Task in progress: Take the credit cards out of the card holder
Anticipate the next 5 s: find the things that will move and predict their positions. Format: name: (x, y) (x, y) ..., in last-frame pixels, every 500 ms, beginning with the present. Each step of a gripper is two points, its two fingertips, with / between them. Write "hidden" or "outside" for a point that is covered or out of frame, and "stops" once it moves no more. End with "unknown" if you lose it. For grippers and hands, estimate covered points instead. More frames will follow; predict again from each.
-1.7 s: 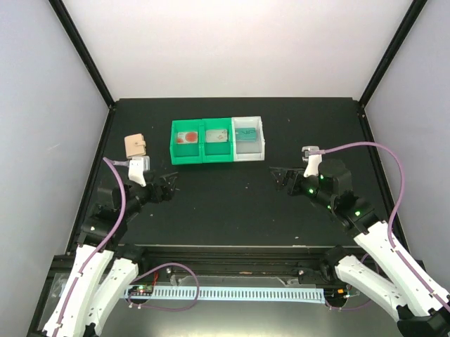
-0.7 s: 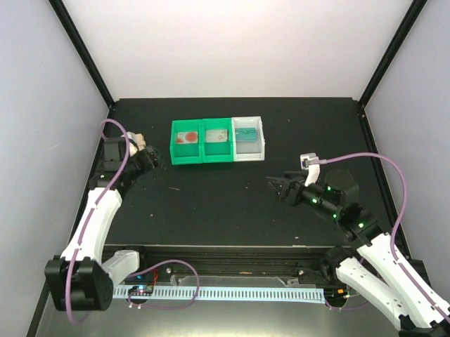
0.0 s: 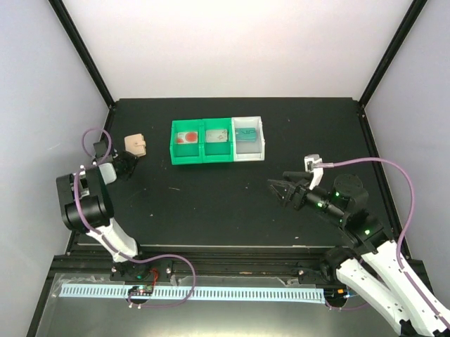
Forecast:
beige card holder: (135, 145) (135, 144) (136, 142) (138, 143) (141, 150) (150, 162) (170, 180) (206, 197) (226, 208) (228, 207) (231, 207)
robot's left gripper: (133, 166)/(137, 157) (133, 158)/(135, 149) (135, 154)/(135, 152) (136, 153)/(136, 153) (136, 159)/(136, 159) (146, 165)/(146, 165) (169, 182)/(169, 182) (201, 202)/(201, 202) (217, 216)/(225, 208) (207, 205)/(218, 201) (222, 216)/(228, 214)
robot's right gripper: (267, 182)/(284, 174) (270, 180)/(287, 173) (271, 179)/(289, 172) (273, 181)/(291, 176) (275, 183)/(293, 178) (277, 183)/(296, 179) (278, 185)/(298, 181) (275, 186)/(293, 183) (274, 187)/(290, 186) (269, 189)/(284, 191) (267, 194)/(278, 197)

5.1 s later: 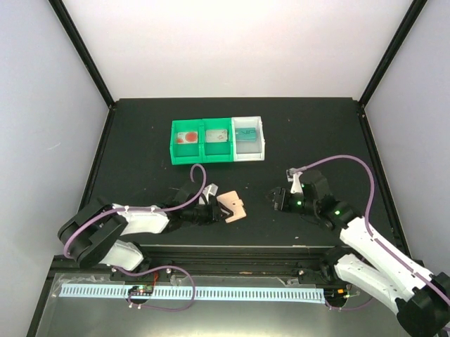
beige card holder: (231, 206) (231, 206) (231, 206) (231, 206) (231, 206) (231, 207) (226, 208) (219, 209) (215, 209) (214, 209) (219, 209)
robot's left gripper: (226, 215)/(232, 213) (200, 194)/(217, 193) (163, 189)/(183, 190) (160, 192)/(182, 193) (159, 194)/(181, 194) (167, 201)/(187, 200) (183, 208)/(201, 207) (195, 211)/(211, 209) (198, 213)/(214, 211) (202, 212)/(214, 212) (202, 214)/(206, 214)
robot's right gripper: (264, 196)/(274, 198) (249, 200)/(257, 200) (231, 200)/(238, 199) (228, 204)/(235, 202) (231, 204)/(236, 202) (236, 204)/(236, 203) (233, 203)/(233, 203) (225, 202)/(225, 202) (221, 202)/(221, 202) (222, 201)/(222, 201) (243, 203)/(243, 203)

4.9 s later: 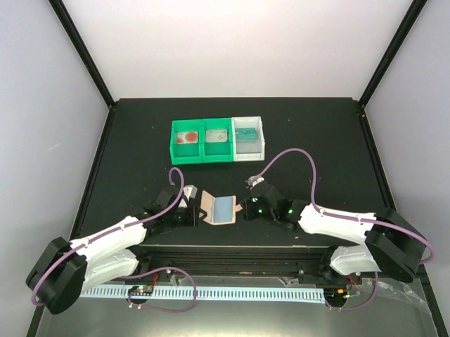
beige card holder: (219, 209) (224, 209) (227, 210) (227, 211) (228, 213) stops
robot's left gripper: (203, 214)/(206, 214) (206, 215)/(207, 215) (210, 217)/(211, 217) (206, 220)/(211, 218) (208, 220)/(209, 220) stops
robot's right gripper: (242, 203)/(242, 203) (251, 203)/(253, 203) (240, 202)/(247, 201) (239, 210)/(244, 210) (241, 209)/(246, 208) (237, 210)/(243, 209) (237, 209)/(243, 209) (233, 209)/(240, 209) (226, 211)/(233, 212) (221, 211)/(228, 211) (234, 206)/(243, 206)

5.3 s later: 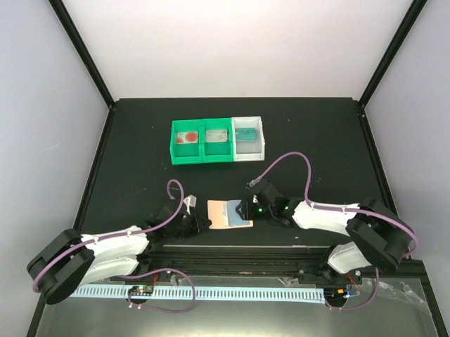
robot's right gripper: (236, 209)/(247, 209) (235, 210)/(246, 210) (232, 211)/(243, 211) (224, 209)/(232, 210) (224, 211)/(233, 211) (218, 213)/(227, 213) (225, 214)/(234, 213) (237, 211)/(249, 210) (238, 213)/(250, 212) (237, 213)/(248, 213) (235, 212)/(246, 212)

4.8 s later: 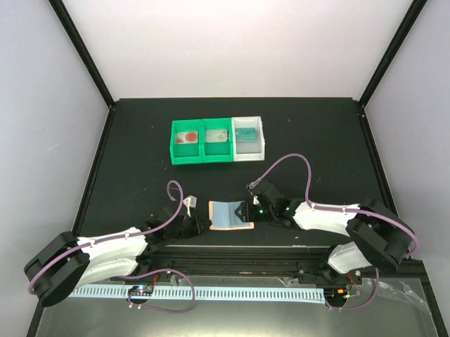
robot's right gripper: (236, 212)/(247, 212) (232, 212)/(243, 212) (238, 212)/(249, 212) (236, 212)/(247, 212) (234, 212)/(244, 212) (229, 213)/(238, 213) (223, 213)/(231, 213) (220, 214)/(229, 213) (236, 212)/(248, 212) stops

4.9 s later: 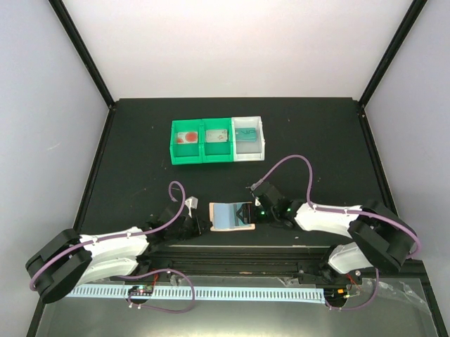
robot's right gripper: (237, 214)/(250, 213) (236, 211)/(248, 211) (234, 212)/(246, 212) (232, 212)/(244, 212) (231, 211)/(242, 210) (229, 210)/(240, 210) (226, 210)/(235, 210) (221, 215)/(231, 214) (218, 216)/(227, 215) (223, 217)/(229, 217) (227, 215)/(233, 214)

